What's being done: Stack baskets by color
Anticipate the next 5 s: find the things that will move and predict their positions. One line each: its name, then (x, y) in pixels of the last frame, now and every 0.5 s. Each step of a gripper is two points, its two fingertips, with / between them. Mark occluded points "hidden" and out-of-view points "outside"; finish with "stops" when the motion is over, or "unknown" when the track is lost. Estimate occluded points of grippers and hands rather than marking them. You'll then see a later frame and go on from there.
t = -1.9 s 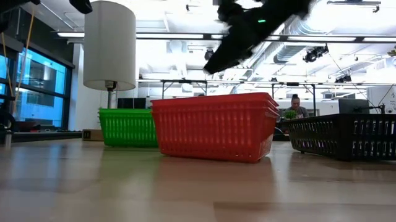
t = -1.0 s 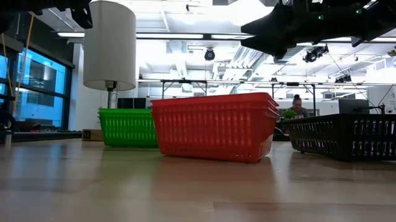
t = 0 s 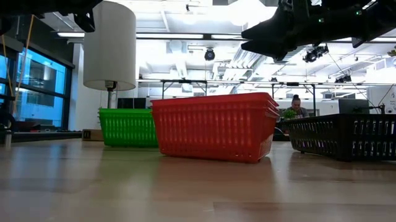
robot's left gripper: outside outside outside (93, 14)/outside outside outside outside outside outside outside (167, 17)/(167, 17)
robot's right gripper: (241, 36)/(241, 47) (241, 36)/(241, 47) (241, 37)/(241, 47) (242, 35)/(240, 47) (243, 42)/(242, 53) (244, 46)/(242, 57) (244, 47)/(243, 58) (244, 47)/(243, 58) (244, 47)/(243, 58) (243, 32)/(240, 46) outside

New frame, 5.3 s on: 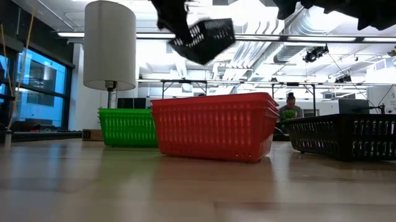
black plastic basket: (203, 41) (206, 85) (203, 98) hidden hidden hidden hidden hidden hidden hidden hidden
robot's left gripper: (190, 42)/(190, 42) (194, 87)/(194, 87) (188, 101)/(188, 101) (186, 113)/(186, 113) (187, 104)/(189, 104) (202, 86)/(206, 83) (196, 89)/(203, 88) (196, 92)/(196, 92) (193, 108)/(193, 108) (194, 105)/(194, 105) (179, 41)/(179, 41)
robot's right gripper: outside outside outside outside outside outside/(257, 5) outside/(257, 9) outside/(257, 11) outside/(256, 11) outside/(256, 11) (266, 1)/(257, 16)

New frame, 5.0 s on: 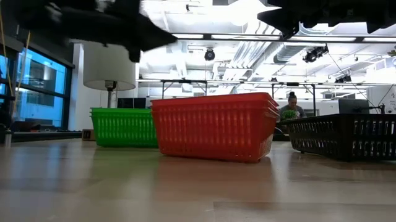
stack of red baskets: (214, 127) (214, 127) (214, 127) (214, 127) (214, 127) (214, 127) (214, 127) (214, 127) (214, 127) (213, 127) (198, 127)
black plastic basket: (345, 137) (345, 137) (345, 137) (345, 137) (345, 137) (342, 123) (344, 123) (345, 133) (343, 137) (331, 127) (287, 96)
robot's left gripper: (179, 41)/(179, 41) outside outside outside outside outside outside outside outside (129, 9)/(129, 9) (129, 6)/(129, 6)
robot's right gripper: (266, 1)/(257, 16) (264, 4)/(256, 18) (264, 5)/(256, 19) (262, 7)/(256, 23) (289, 69)/(283, 79) (321, 124)/(312, 124) (316, 129)/(308, 128) (313, 122)/(303, 121) (318, 134)/(308, 131) (308, 130)/(307, 130) (257, 39)/(257, 39)

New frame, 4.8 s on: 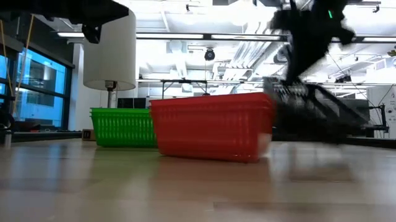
stack of red baskets: (212, 127) (177, 127) (163, 126) stops
black plastic basket: hidden (209, 132) (210, 132) (215, 132) (227, 133) (226, 133) (225, 133) (225, 133) (225, 133) (227, 133) (229, 133)
black plastic basket: (312, 111) (248, 73) (209, 79) (220, 99) (233, 99) (237, 94) (235, 78) (221, 96) (230, 106) (231, 113) (231, 120)
robot's left gripper: (129, 11)/(129, 11) (129, 5)/(129, 5) (129, 3)/(129, 3) (129, 4)/(129, 4) (128, 1)/(128, 1) (128, 4)/(128, 4) (128, 3)/(128, 3) outside stops
robot's right gripper: (286, 88)/(286, 88) (227, 19)/(227, 19) (197, 67)/(197, 67) (210, 83)/(210, 83) (218, 84)/(218, 84) (221, 81)/(221, 81) (228, 64)/(228, 64) (211, 82)/(211, 82) (218, 92)/(218, 92) (218, 103)/(218, 103) (221, 104)/(219, 104)

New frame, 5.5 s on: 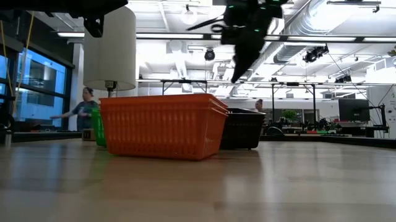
robot's left gripper: outside outside outside outside (125, 2)/(125, 2) (126, 6)/(126, 6) (112, 19)/(112, 19) (112, 50)/(112, 50) (103, 54)/(103, 54) (100, 46)/(100, 46) (100, 46)/(100, 46)
robot's right gripper: (234, 81)/(233, 82) (221, 75)/(221, 75) (212, 102)/(212, 102) (218, 105)/(218, 105) (262, 66)/(262, 66) (270, 21)/(270, 21) (268, 27)/(268, 27) (268, 31)/(268, 31) (278, 32)/(278, 32) (308, 27)/(308, 27) (306, 42)/(306, 42)

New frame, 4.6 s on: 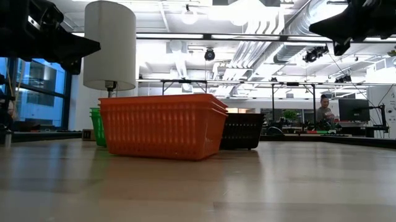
robot's right gripper: (309, 29)/(309, 29) (308, 48)/(308, 48) (309, 55)/(309, 55) stops

